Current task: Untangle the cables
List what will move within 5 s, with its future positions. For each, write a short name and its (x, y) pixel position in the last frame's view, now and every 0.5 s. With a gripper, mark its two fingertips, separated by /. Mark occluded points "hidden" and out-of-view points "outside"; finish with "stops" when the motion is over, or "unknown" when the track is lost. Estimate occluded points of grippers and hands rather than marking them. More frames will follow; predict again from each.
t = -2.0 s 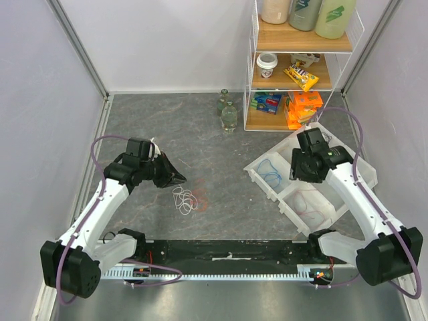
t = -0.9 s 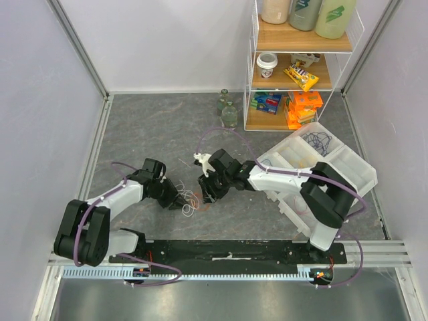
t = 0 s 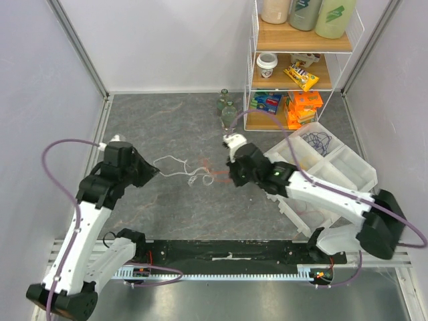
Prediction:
white cable: (185, 171) (240, 186) (218, 183) (200, 180) (198, 168) (202, 172) (201, 163) (194, 161) (170, 190) (182, 182) (189, 177)
orange cable: (214, 171) (243, 179) (220, 167) (202, 158) (199, 146) (199, 144) (201, 138) (210, 122) (299, 75) hidden (340, 161)
robot's left gripper: (158, 170)/(158, 170) (94, 143)/(94, 143) (160, 157)/(166, 152) (191, 154)/(200, 154) (190, 159)/(200, 165) (193, 161)/(200, 163) (198, 165)/(203, 166) (192, 169)/(192, 169) (174, 183)/(174, 183) (181, 179)/(181, 179) (189, 166)/(189, 166)
robot's right gripper: (230, 175)/(230, 175) (258, 174)/(258, 174) (227, 165)/(227, 165) (204, 153)/(204, 153) (204, 145)/(204, 145) (203, 136)/(203, 136) (203, 131)/(203, 131) (212, 112)/(212, 112) (300, 74)/(300, 74) (305, 119)/(305, 119) (320, 145)/(320, 145)

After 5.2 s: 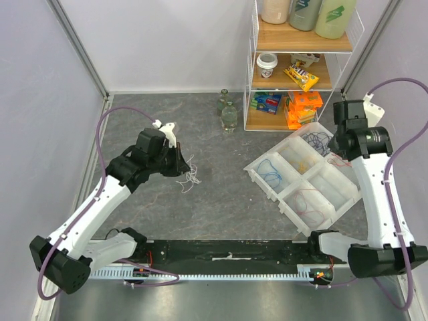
white cable: (189, 175) (187, 177) (189, 179) (193, 177) (197, 172) (204, 172) (209, 187) (208, 201) (203, 206) (208, 201) (250, 157)
orange cable: (340, 161) (354, 164) (354, 163) (349, 167) (346, 171) (347, 173) hidden (347, 173) (347, 173) (347, 173) hidden
robot's left gripper: (189, 169)/(189, 169) (187, 173)/(187, 173) (186, 173)/(186, 173) (189, 169)/(189, 169) (195, 166)/(195, 166) (203, 159)/(203, 159) (202, 190)/(202, 190) (193, 197)/(203, 194) (173, 203)/(184, 199) (169, 209)/(178, 203) (174, 205)/(184, 199)
robot's right gripper: (340, 150)/(340, 150) (357, 153)/(357, 153) (352, 153)/(352, 153) (339, 165)/(339, 165) (342, 165)/(342, 165) (323, 141)/(344, 148) (231, 181)/(246, 172) (220, 191)/(234, 183) (205, 202)/(218, 191) (209, 202)/(214, 197) (223, 161)/(223, 161)

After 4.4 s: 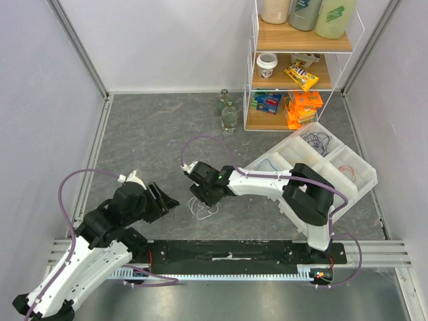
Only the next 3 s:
white cable: (203, 206) (245, 162) (279, 126) hidden (324, 183) (323, 184) hidden
robot's left gripper: (169, 209)/(178, 203) (173, 206)/(183, 199) (181, 201)/(192, 196) (185, 193)/(196, 189) (184, 189)/(195, 186) (183, 191)/(194, 188) (190, 188)/(201, 184)
robot's right gripper: (207, 204)/(215, 197) (218, 170)/(218, 170) (311, 126)/(311, 126) (344, 161)/(344, 161) (336, 176)/(336, 176) (323, 171)/(339, 177) (257, 157)/(274, 152)

